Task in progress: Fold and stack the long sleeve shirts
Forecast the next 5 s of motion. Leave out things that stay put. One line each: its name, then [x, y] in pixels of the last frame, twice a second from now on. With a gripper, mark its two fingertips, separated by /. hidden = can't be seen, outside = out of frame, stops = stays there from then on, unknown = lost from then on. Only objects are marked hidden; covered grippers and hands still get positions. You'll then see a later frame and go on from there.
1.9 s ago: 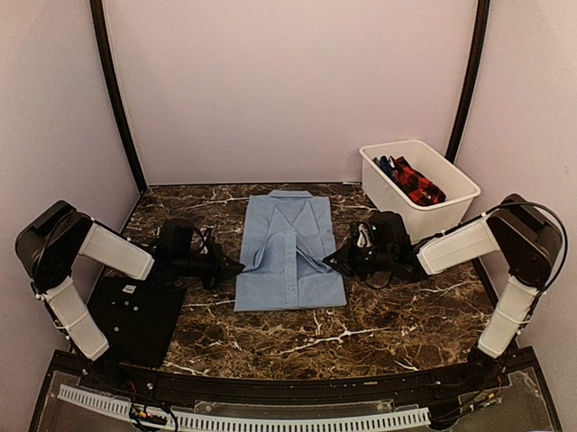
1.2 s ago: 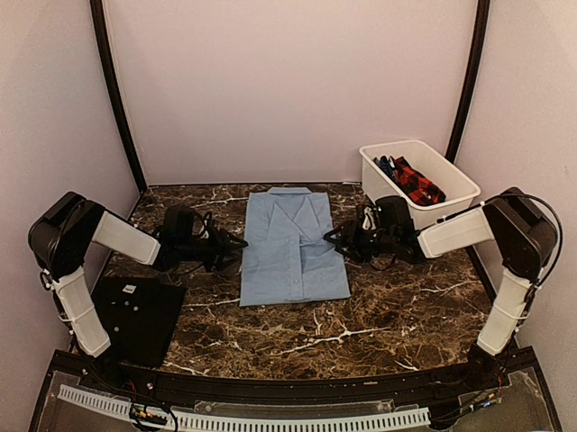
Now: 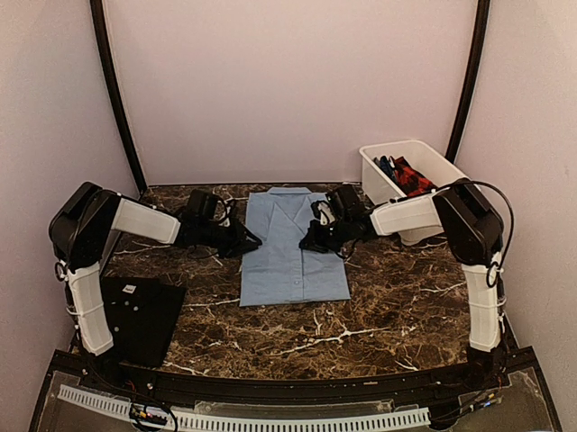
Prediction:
robot's left gripper: [257, 247]/[261, 243] [255, 249]/[258, 246] [255, 243]/[258, 240] [246, 230]/[250, 226] [240, 272]/[245, 269] [235, 305]/[240, 302] [232, 311]/[237, 308] [233, 312]/[238, 309] [234, 309]/[239, 306] [235, 310]/[242, 306] [241, 307]/[246, 304]
robot's right gripper: [301, 245]/[301, 245] [299, 237]/[306, 240] [300, 234]/[309, 236] [315, 239]/[324, 240] [321, 244]/[329, 245] [333, 250]/[342, 251] [349, 287]/[358, 288] [346, 293]/[354, 294] [345, 297]/[352, 297] stops

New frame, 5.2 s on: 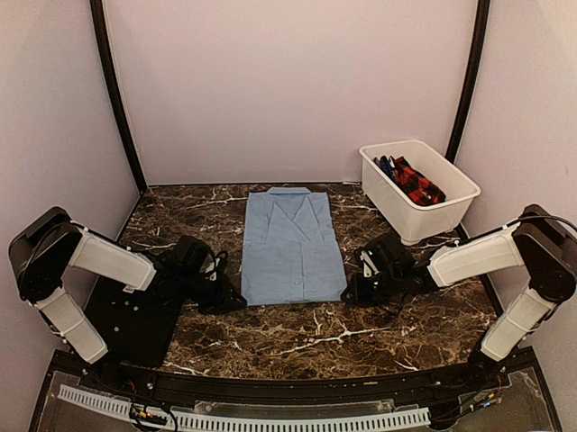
light blue button-up shirt: [292, 249] [292, 249] [294, 257] [292, 276] [296, 266] [297, 258] [292, 275] [286, 298] [278, 299] [271, 294] [273, 295]
robot's left gripper: [242, 306]/[246, 304] [246, 305]/[246, 305] [242, 311]/[242, 311] [230, 331]/[231, 331] [245, 253]/[245, 252] [261, 237]/[262, 237] [253, 271]/[254, 271] [237, 266]/[237, 265] [227, 270]/[227, 270] [229, 265]/[230, 265] [233, 270]/[233, 270]
robot's right gripper: [342, 298]/[348, 299] [346, 300]/[347, 300] [351, 307]/[351, 307] [355, 323]/[355, 323] [347, 235]/[347, 235] [338, 232]/[338, 232] [345, 280]/[345, 280] [346, 272]/[346, 272] [331, 254]/[331, 254] [319, 256]/[332, 257] [318, 268]/[329, 269]

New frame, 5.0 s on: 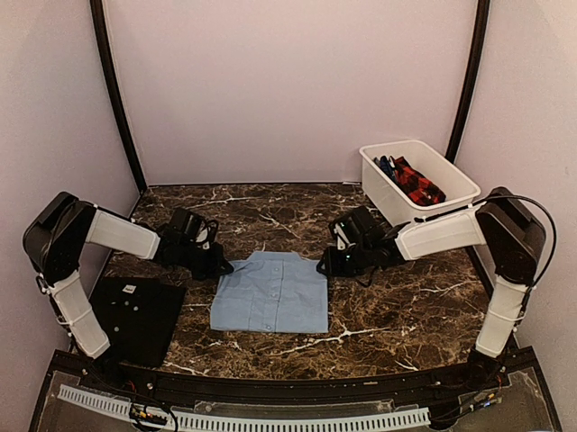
light blue button-up shirt: [271, 294] [300, 301] [308, 303] [308, 303] [308, 303] [308, 303] [307, 298] [300, 289] stops
robot's left gripper: [232, 270]/[233, 270] [260, 277]/[260, 277] [267, 269]/[268, 269] [253, 264]/[262, 260] [255, 268]/[265, 265] [265, 263]/[266, 263] [263, 248]/[264, 248] [246, 263]/[246, 263] [249, 261]/[250, 261] [239, 255]/[249, 252] [260, 261]/[265, 260]
robot's right gripper: [318, 268]/[329, 269] [339, 271]/[348, 272] [356, 271]/[365, 272] [357, 274]/[365, 275] [357, 276]/[364, 277] [356, 272]/[359, 272] [358, 260]/[359, 260] [334, 241]/[335, 241] [344, 246]/[344, 246] [345, 253]/[345, 253] [345, 254]/[346, 254]

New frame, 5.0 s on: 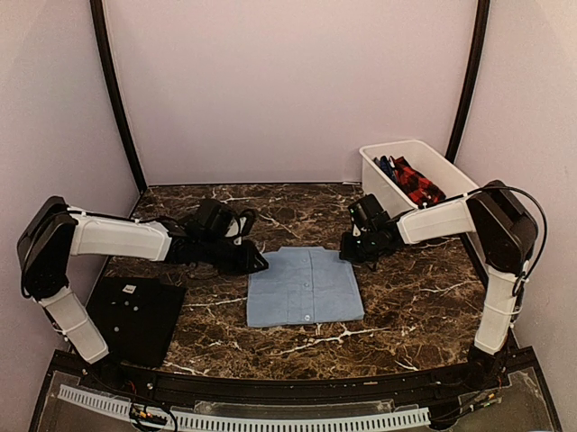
light blue button-up shirt: [303, 287] [305, 285] [305, 285] [305, 285] [301, 285] [297, 286] [296, 286] [296, 286] [296, 285] [296, 285] [292, 284]
robot's left gripper: [261, 266]/[266, 265] [256, 296]/[260, 295] [255, 296]/[258, 295] [255, 296]/[258, 295] [247, 294]/[250, 293] [242, 291]/[245, 291] [236, 287]/[247, 282] [241, 287]/[253, 283] [252, 286]/[255, 285] [254, 283]/[254, 283] [241, 273]/[241, 273]
robot's right gripper: [346, 254]/[346, 254] [345, 248]/[349, 249] [339, 238]/[359, 238] [300, 307]/[323, 300] [316, 316]/[338, 311] [339, 317]/[350, 315] [339, 320]/[352, 318] [343, 309]/[358, 307] [345, 301]/[361, 300] [347, 292]/[363, 291] [339, 280]/[352, 280]

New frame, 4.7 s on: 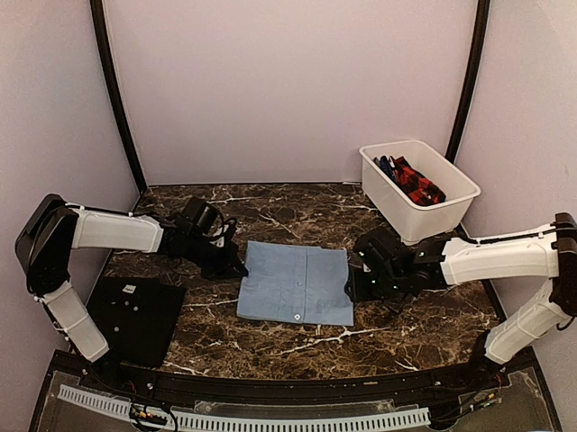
light blue button-up shirt: [297, 284] [287, 283] [272, 275] [258, 259] [254, 251] [257, 255] [273, 276] [285, 290] [287, 290] [289, 289] [305, 290]
robot's left gripper: [246, 274]/[247, 274] [237, 270]/[237, 270] [235, 254]/[236, 254] [264, 216]/[264, 216] [280, 220]/[280, 220] [286, 226]/[286, 226] [343, 273]/[356, 265] [243, 256]/[257, 249] [231, 282]/[244, 277] [242, 294]/[252, 291] [236, 286]/[250, 284]
robot's right gripper: [346, 288]/[362, 287] [335, 280]/[342, 279] [321, 282]/[327, 281] [250, 281]/[255, 282] [254, 279]/[260, 282] [284, 257]/[293, 261] [358, 253]/[379, 260] [342, 282]/[361, 284] [332, 291]/[347, 292] [342, 290]/[342, 291] [378, 288]/[378, 288]

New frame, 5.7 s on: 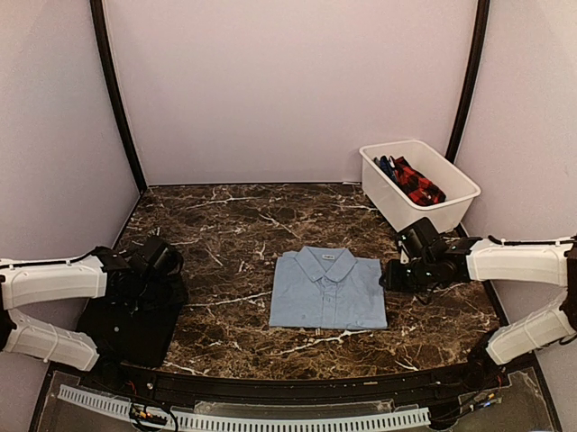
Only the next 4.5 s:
light blue button-up shirt: [328, 291] [328, 291] [328, 291] [328, 291] [328, 291] [328, 291] [329, 290] [336, 289] stops
folded black shirt: [131, 320] [132, 318] [149, 311] [195, 293] [214, 287] [222, 285] stops
robot's left gripper: [173, 300]/[187, 296] [173, 308]/[184, 305] [193, 296]/[194, 296] [243, 276]/[243, 276] [267, 270]/[268, 270] [271, 272]/[278, 271] [271, 268]/[281, 266] [282, 270]/[293, 268] [288, 281]/[300, 280] [286, 289]/[302, 288]
robot's right gripper: [381, 281]/[394, 282] [382, 280]/[394, 281] [382, 280]/[395, 282] [382, 279]/[395, 281] [383, 280]/[395, 282] [378, 285]/[391, 287] [379, 292]/[381, 292] [392, 288]/[392, 288] [385, 285]/[400, 288] [383, 290]/[398, 292]

